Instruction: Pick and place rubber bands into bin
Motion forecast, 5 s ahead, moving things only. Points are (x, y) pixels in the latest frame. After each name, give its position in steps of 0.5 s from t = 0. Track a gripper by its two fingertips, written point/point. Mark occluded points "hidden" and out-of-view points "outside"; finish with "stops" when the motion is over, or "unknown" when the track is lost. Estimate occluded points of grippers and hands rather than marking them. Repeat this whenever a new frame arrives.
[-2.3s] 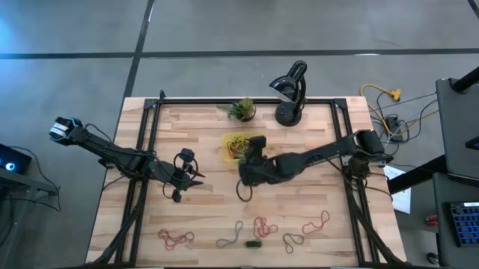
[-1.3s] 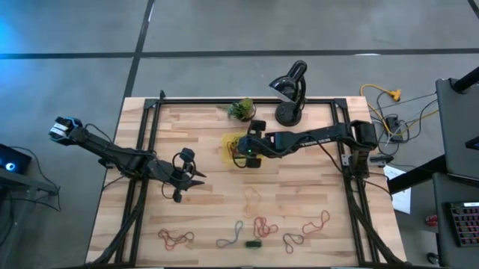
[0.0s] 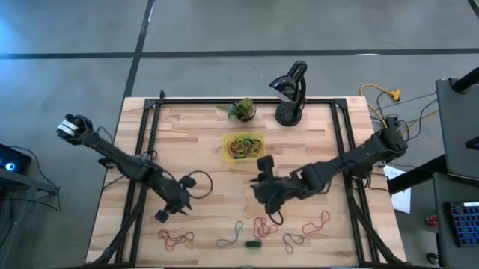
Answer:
robot's left gripper: (191, 210)/(188, 214) (188, 229)/(185, 233) (189, 237)/(186, 241) (188, 235)/(185, 240) (189, 236)/(187, 241) (190, 236)/(187, 241) (189, 238)/(188, 238) (193, 231)/(193, 231) (196, 230)/(196, 230) (194, 233)/(194, 233) (194, 234)/(194, 234)

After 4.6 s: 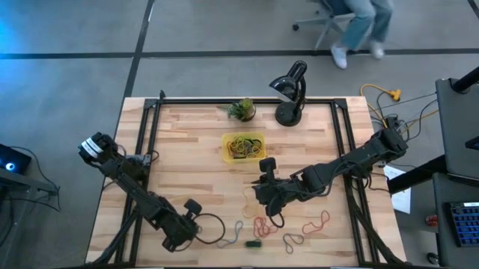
red rubber band: hidden hidden hidden hidden hidden hidden hidden (204, 219) (210, 205) (213, 184) (220, 159)
robot's left gripper: (194, 232)/(194, 232) (194, 233)/(193, 235) (195, 230)/(191, 235) (193, 230)/(192, 234) (189, 233)/(188, 235) (187, 232)/(186, 234) (192, 229)/(192, 229) (202, 213)/(202, 214) (206, 199)/(206, 199) (211, 175)/(211, 175) (222, 151)/(222, 151)

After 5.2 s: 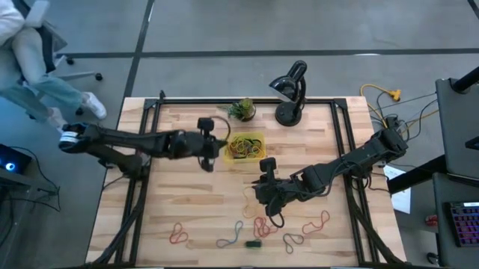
red rubber band: (224, 150) (233, 143) (234, 146) stops
robot's left gripper: (226, 142)/(226, 142) (233, 134)/(233, 134) (236, 137)/(236, 137) (233, 138)/(233, 143) (212, 167)/(210, 172) (197, 194)/(194, 199) (199, 201)/(197, 206) stops
robot's right gripper: (253, 186)/(252, 183) (253, 186)/(252, 183) (253, 186)/(253, 183) (253, 186)/(253, 183) (254, 186)/(253, 184) (257, 195)/(257, 193) (267, 211)/(266, 209) (264, 222)/(262, 215) (259, 224)/(258, 218) (258, 221)/(258, 219) (257, 219)/(257, 219)

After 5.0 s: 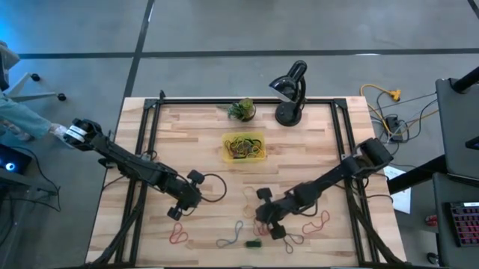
red rubber band: (260, 226) (252, 200) (244, 174) (237, 147) stops
robot's left gripper: (200, 202)/(197, 206) (205, 199)/(202, 203) (208, 194)/(206, 199) (207, 194)/(205, 199) (207, 194)/(205, 199) (207, 194)/(205, 199) (199, 198)/(196, 203) (185, 216)/(182, 221) (183, 221)/(181, 226) (179, 225)/(177, 230) (178, 224)/(178, 225)
robot's right gripper: (257, 219)/(257, 219) (251, 204)/(251, 204) (239, 171)/(239, 171) (238, 136)/(238, 136) (245, 132)/(245, 132) (244, 140)/(245, 135) (244, 150)/(245, 142) (244, 165)/(243, 156) stops

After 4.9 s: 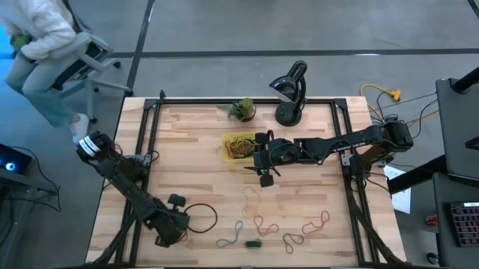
red rubber band: (178, 234) (181, 230) (187, 219) (201, 194) (210, 160) (218, 146) (232, 144) (239, 147) stops
robot's left gripper: (178, 224)/(178, 226) (179, 219)/(179, 219) (191, 199)/(191, 199) (202, 180)/(202, 180) (201, 149)/(201, 149) (215, 134)/(215, 134) (231, 130)/(231, 130) (238, 138)/(238, 138) (239, 138)/(239, 140) (230, 143)/(230, 148) (216, 161)/(215, 166)
robot's right gripper: (244, 167)/(243, 158) (244, 167)/(243, 158) (245, 167)/(244, 158) (245, 167)/(244, 158) (246, 169)/(245, 160) (246, 170)/(245, 160) (247, 172)/(246, 163) (248, 174)/(246, 165) (248, 174)/(247, 165) (254, 176)/(253, 167) (267, 196)/(267, 187)

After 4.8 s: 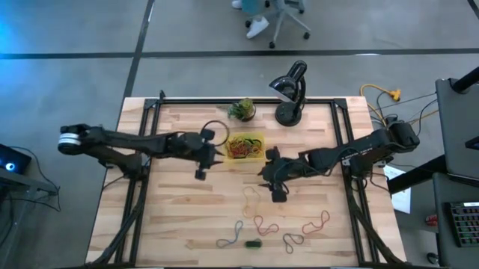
red rubber band: (317, 223) (317, 223) hidden (317, 223) (317, 223) (316, 223) (314, 224) (306, 219) (297, 211) (287, 203) (277, 182)
robot's left gripper: (224, 155)/(223, 160) (209, 162)/(208, 168) (208, 162)/(207, 167) (209, 163)/(208, 168) (209, 163)/(208, 168) (209, 165)/(208, 170) (211, 169)/(210, 175) stops
robot's right gripper: (259, 185)/(257, 176) (287, 213)/(288, 205) (297, 224)/(298, 217) (303, 224)/(304, 220) (309, 224)/(309, 220) (310, 225)/(310, 221) (310, 228)/(310, 225) (315, 226)/(315, 224) (304, 217)/(304, 217) (290, 198)/(290, 198) (275, 175)/(275, 175)

